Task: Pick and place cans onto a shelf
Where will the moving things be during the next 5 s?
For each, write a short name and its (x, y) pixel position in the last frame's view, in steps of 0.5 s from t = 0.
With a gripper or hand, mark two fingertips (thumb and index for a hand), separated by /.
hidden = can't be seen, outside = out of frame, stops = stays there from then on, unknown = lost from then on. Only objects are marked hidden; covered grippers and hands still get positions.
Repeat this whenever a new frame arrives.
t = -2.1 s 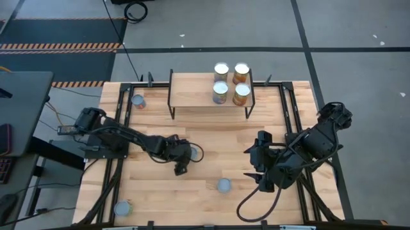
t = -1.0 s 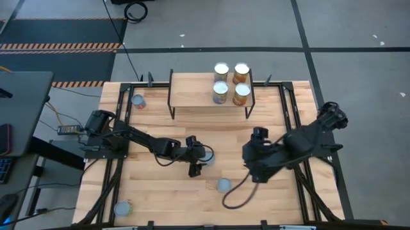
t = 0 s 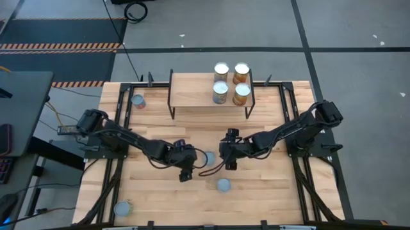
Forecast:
small blue-labelled can: (208, 158) (208, 158) (202, 160) (197, 159) (199, 136) (196, 96) (195, 70) (200, 75) stops
human hand: outside outside outside outside outside outside (176, 219)/(170, 216) (183, 214)/(176, 210) (183, 213)/(176, 208) outside outside
robot's left gripper: (192, 155)/(194, 168) (193, 156)/(195, 166) (195, 153)/(196, 168) (199, 154)/(201, 168) (201, 143)/(205, 154) (195, 82)/(201, 92) (193, 65)/(201, 72) (200, 70)/(207, 78) (198, 68)/(206, 78) (195, 62)/(203, 74) (194, 112)/(195, 128)
robot's right gripper: (220, 156)/(221, 142) (220, 156)/(220, 142) (209, 159)/(210, 145) (208, 157)/(212, 143) (228, 154)/(231, 139) (229, 133)/(233, 118) (225, 124)/(232, 111) (225, 122)/(233, 110) (225, 122)/(233, 110) (226, 127)/(232, 113) (232, 167)/(233, 151)

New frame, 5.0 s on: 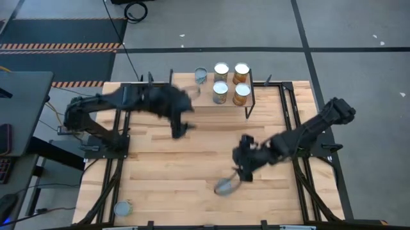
small silver can: (224, 185) (224, 185) (216, 178) (201, 164) (201, 164) (201, 164) (202, 164) (200, 133) (197, 102) (199, 97) (200, 93)
robot's left gripper: (194, 112)/(195, 128) (185, 169)/(187, 185) (176, 178)/(178, 193) (174, 167)/(178, 181) (186, 158)/(188, 173) (199, 159)/(200, 174) (205, 157)/(207, 171) (207, 153)/(209, 164) (199, 96)/(205, 106) (201, 85)/(208, 94) (201, 87)/(208, 96)
robot's right gripper: (232, 167)/(233, 151) (243, 202)/(244, 186) (224, 186)/(228, 172) (209, 168)/(214, 155) (222, 168)/(229, 156) (223, 173)/(231, 161) (224, 175)/(232, 163) (226, 167)/(234, 156) (228, 144)/(235, 132) (230, 132)/(237, 119) (230, 131)/(236, 118)

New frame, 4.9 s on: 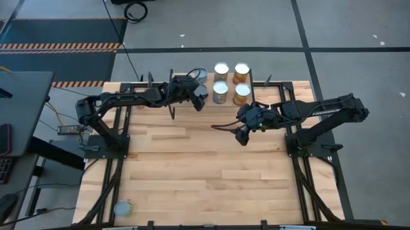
robot's left gripper: (201, 86)/(208, 95) (200, 88)/(207, 97) (200, 87)/(207, 96) (200, 84)/(209, 95) (194, 76)/(202, 88) (187, 87)/(192, 94) (188, 85)/(194, 92) (155, 79)/(163, 85) (140, 100)/(152, 101) (134, 102)/(146, 97) (133, 104)/(143, 97)
robot's right gripper: (230, 131)/(236, 118) (229, 131)/(236, 119) (229, 131)/(236, 119) (229, 131)/(236, 119) (229, 131)/(236, 119) (229, 132)/(236, 120) (229, 132)/(236, 120) (229, 132)/(236, 120) (229, 133)/(236, 121) (230, 127)/(235, 114) (230, 118)/(234, 104)

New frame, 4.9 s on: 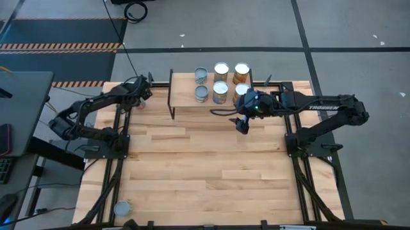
small pink-labelled can: (138, 102) (140, 100) (138, 100) (153, 89) (168, 77) (178, 71) (180, 73) (181, 75) stops
robot's left gripper: (132, 104)/(143, 97) (135, 102)/(146, 95) (134, 103)/(144, 97) (141, 98)/(151, 95) (165, 69)/(175, 73) (176, 73)/(184, 79) (177, 73)/(186, 79) stops
robot's right gripper: (229, 120)/(234, 106) (228, 114)/(233, 100) (226, 113)/(231, 100) (236, 113)/(240, 99) (242, 117)/(247, 102) (241, 128)/(246, 115) (241, 131)/(246, 118) stops

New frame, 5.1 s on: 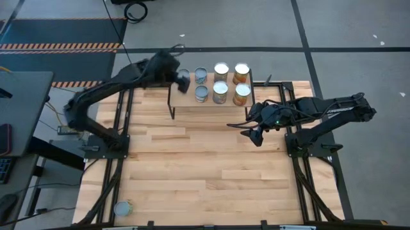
robot's left gripper: (178, 74)/(189, 81) (159, 145)/(163, 158) (123, 184)/(130, 196) (116, 207)/(124, 219) (122, 203)/(128, 216) (114, 205)/(120, 218) (114, 205)/(119, 219) (118, 203)/(123, 217) (143, 190)/(149, 201) (167, 137)/(176, 145) (167, 96)/(177, 100)
robot's right gripper: (241, 133)/(246, 121) (239, 133)/(243, 120) (242, 155)/(241, 139) (235, 191)/(232, 173) (218, 200)/(217, 182) (218, 205)/(215, 188) (219, 206)/(216, 189) (219, 207)/(217, 190) (229, 204)/(225, 187) (226, 175)/(225, 158) (215, 138)/(220, 124)

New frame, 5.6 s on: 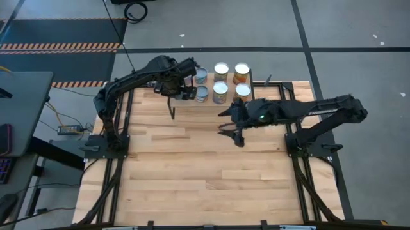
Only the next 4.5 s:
robot's left gripper: (174, 97)/(185, 99) (175, 97)/(187, 98) (173, 93)/(186, 94) (174, 94)/(187, 96) (177, 79)/(189, 83) (225, 83)/(227, 89) (210, 130)/(210, 130) (186, 139)/(185, 140) (191, 134)/(190, 135) (187, 133)/(187, 134)
robot's right gripper: (217, 133)/(218, 116) (231, 119)/(230, 100) (230, 115)/(231, 95) (229, 105)/(232, 87) (237, 96)/(240, 78) (285, 92)/(283, 83) (290, 104)/(288, 101) (271, 108)/(270, 106) (282, 93)/(281, 91) (278, 121)/(277, 118)

